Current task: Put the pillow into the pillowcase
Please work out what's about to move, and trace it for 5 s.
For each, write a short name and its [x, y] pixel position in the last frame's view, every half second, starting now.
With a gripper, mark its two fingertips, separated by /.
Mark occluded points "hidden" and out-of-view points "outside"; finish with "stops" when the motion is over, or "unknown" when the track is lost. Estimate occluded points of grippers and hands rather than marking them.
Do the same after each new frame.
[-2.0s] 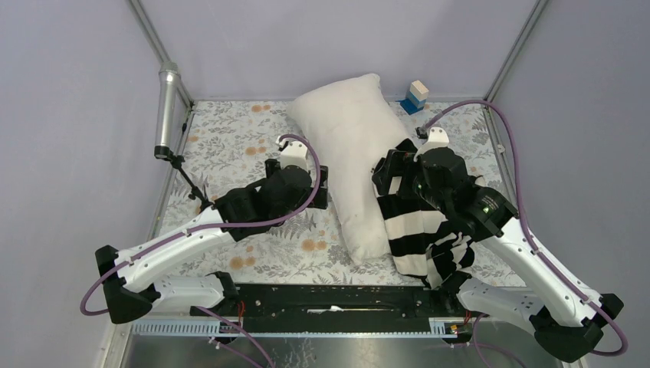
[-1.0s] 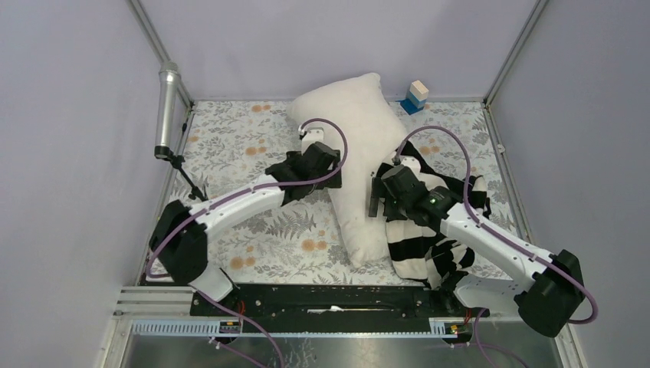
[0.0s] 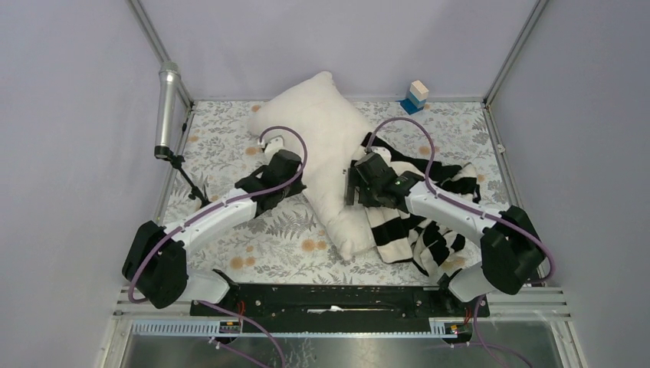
white pillow: [332, 161] [327, 160] [322, 159] [320, 159] [320, 159] [320, 159] [320, 159] [320, 160] stops
black and white striped pillowcase: [417, 204] [409, 198] [401, 191] [399, 188] [400, 189] [398, 190] [395, 191] [387, 189] [373, 180] [364, 173] [360, 168]
robot's left gripper: [299, 182]/[299, 182] [288, 177]/[288, 177] [287, 177]/[288, 177] [286, 176]/[287, 176] [279, 173]/[292, 170] [316, 184]/[338, 188] [348, 178]/[350, 178] [311, 143]/[312, 142] [294, 119]/[294, 119] [278, 106]/[278, 106] [277, 105]/[278, 105]
robot's right gripper: [350, 199]/[375, 200] [342, 182]/[370, 182] [370, 193]/[400, 194] [361, 208]/[390, 205] [368, 183]/[369, 183] [345, 134]/[345, 134] [331, 142]/[331, 142] [349, 152]/[380, 151] [379, 196]/[409, 197] [402, 221]/[429, 235] [392, 222]/[407, 229]

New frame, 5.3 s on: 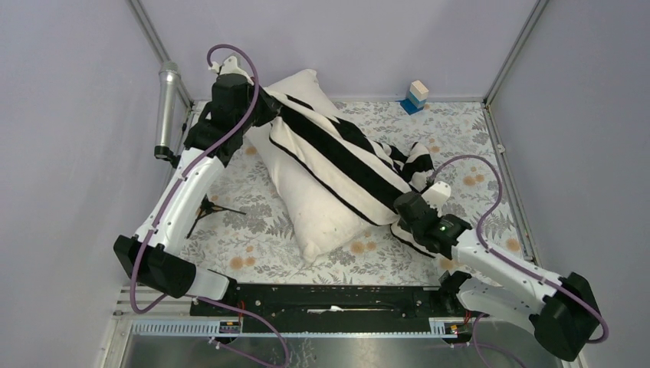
black and white striped pillowcase: [357, 166] [356, 146] [372, 140] [390, 134] [411, 127] [388, 154] [365, 182] [364, 183] [359, 170] [358, 151] [375, 146]
robot's left gripper: [277, 103]/[278, 102] [272, 72]/[272, 72] [232, 28]/[232, 28] [421, 146]/[421, 146] [380, 227]/[389, 229] [293, 196]/[308, 193] [307, 149]/[330, 149] [317, 136]/[340, 140] [321, 119]/[322, 119] [308, 82]/[309, 82] [320, 100]/[320, 100]
robot's right gripper: [407, 216]/[407, 216] [462, 114]/[462, 114] [526, 83]/[526, 83] [481, 23]/[481, 23] [418, 23]/[418, 23] [273, 129]/[281, 127] [345, 63]/[380, 70] [370, 186]/[399, 192] [379, 201]/[391, 206] [421, 158]/[421, 158] [499, 110]/[499, 110]

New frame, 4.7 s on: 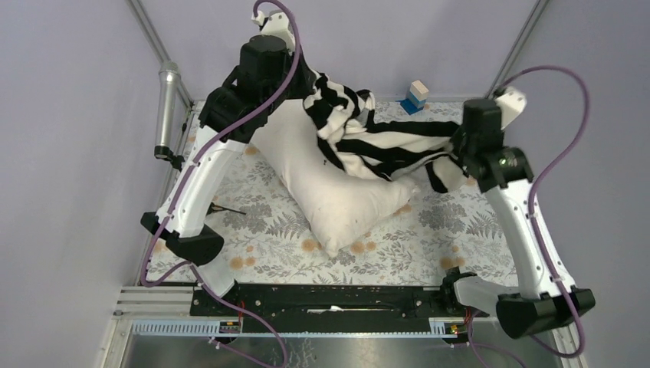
white pillow: [321, 162] [320, 162] [319, 162] [319, 162] [319, 162] [318, 162] [315, 162] [313, 164] [313, 164] [294, 163] [270, 162]
black and white striped pillowcase: [374, 139] [376, 152] [379, 166] [385, 166] [386, 165] [393, 175] [403, 196] [402, 203] [402, 203] [400, 193] [397, 180]
robot's left gripper: [313, 75]/[313, 75] [315, 173]/[316, 173] [310, 182]/[311, 182] [313, 175]/[313, 175] [316, 171]/[316, 171] [356, 168]/[356, 168] [354, 265]/[354, 265] [338, 240]/[349, 241] [291, 147]/[321, 136] [294, 134]/[319, 127] [265, 122]/[265, 122]
robot's right gripper: [466, 133]/[466, 133] [481, 125]/[483, 125] [430, 152]/[456, 166] [415, 189]/[428, 212] [422, 192]/[424, 200] [478, 163]/[478, 163] [473, 217]/[478, 224] [422, 179]/[442, 195] [362, 146]/[391, 140] [347, 172]/[369, 163] [344, 149]/[346, 149]

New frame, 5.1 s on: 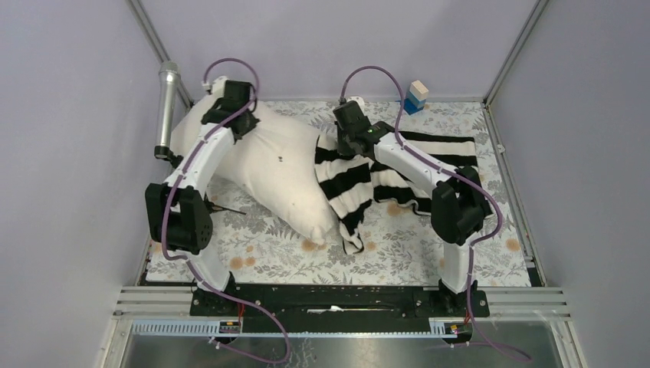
black and white striped pillowcase: [396, 178] [401, 177] [407, 177] [410, 179] [413, 181] [417, 183] [425, 194] [428, 197] [427, 197] [426, 200] [422, 210]
robot's left gripper: [248, 125]/[248, 124] [250, 118]/[266, 109] [317, 145]/[342, 143] [334, 178]/[356, 181] [335, 178]/[356, 183] [347, 194]/[365, 199] [347, 215]/[368, 222] [338, 221]/[359, 227] [333, 221]/[346, 223] [339, 223]/[339, 223] [348, 253]/[349, 253]
robot's right gripper: [344, 148]/[346, 148] [362, 137]/[366, 138] [379, 124]/[406, 134] [424, 181]/[445, 197] [440, 190]/[442, 192] [498, 201]/[498, 201] [513, 202]/[521, 216] [428, 204]/[446, 217] [429, 226]/[432, 230] [472, 214]/[472, 214] [490, 221]/[495, 230]

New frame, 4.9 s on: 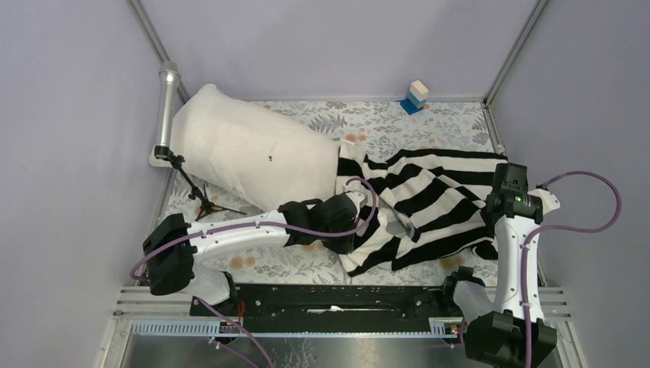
white pillow: [262, 160] [262, 160] [262, 160] [261, 159] [260, 159] [258, 159] [258, 157] [257, 155] [257, 154] [268, 157] [293, 159]
robot's left gripper: [351, 248]/[351, 248] [324, 198]/[346, 202] [328, 155]/[355, 161] [330, 152]/[331, 152] [323, 124]/[323, 124] [322, 143]/[323, 143] [312, 128]/[313, 128] [312, 128]/[313, 127] [313, 130]/[314, 130] [332, 136]/[333, 136] [372, 135]/[373, 135]
robot's right gripper: [493, 225]/[494, 227] [418, 169]/[443, 181] [386, 142]/[412, 144] [416, 154]/[416, 154] [435, 137]/[438, 139] [399, 148]/[413, 151] [358, 158]/[377, 160] [362, 152]/[362, 152] [369, 135]/[386, 140] [387, 157]/[399, 161] [387, 185]/[396, 187]

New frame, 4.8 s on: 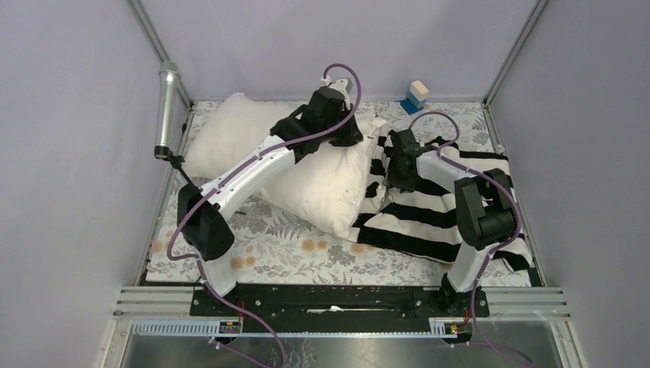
white pillow: [288, 160] [303, 159] [304, 164] [305, 169] [305, 171] [301, 169] [301, 169] [303, 166] [306, 165] [305, 162] [304, 160]
robot's left gripper: [361, 137]/[361, 137] [380, 135]/[380, 135] [386, 153]/[387, 153] [381, 173]/[381, 173] [380, 173]/[380, 173] [376, 168]/[377, 168] [375, 166]/[375, 166] [385, 154]/[386, 155] [387, 172]/[388, 172] [388, 151]/[389, 151] [366, 139]/[385, 142]
robot's right gripper: [388, 187]/[401, 191] [396, 188]/[396, 188] [413, 180]/[413, 180] [419, 181]/[419, 181] [399, 178]/[417, 183] [392, 173]/[410, 175] [409, 164]/[409, 164] [398, 146]/[398, 146] [397, 144]/[397, 144] [382, 166]/[382, 166] [380, 164]/[380, 164]

